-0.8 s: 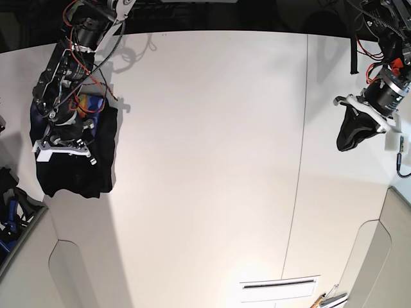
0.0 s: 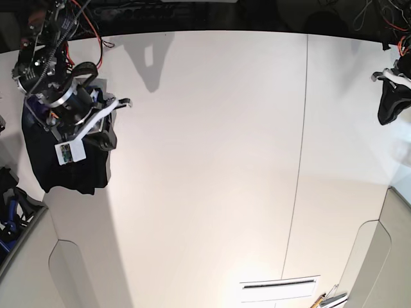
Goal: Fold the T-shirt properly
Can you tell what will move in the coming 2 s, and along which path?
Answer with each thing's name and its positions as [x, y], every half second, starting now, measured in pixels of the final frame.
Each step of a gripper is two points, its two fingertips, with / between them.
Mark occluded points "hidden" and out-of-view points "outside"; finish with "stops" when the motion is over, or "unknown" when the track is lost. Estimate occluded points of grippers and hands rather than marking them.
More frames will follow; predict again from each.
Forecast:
robot's left gripper: [377, 124]/[377, 124] [385, 36]/[385, 36] outside outside [283, 24]/[283, 24]
robot's right gripper: [114, 155]/[113, 155] [106, 23]/[106, 23] outside outside [160, 21]/[160, 21]

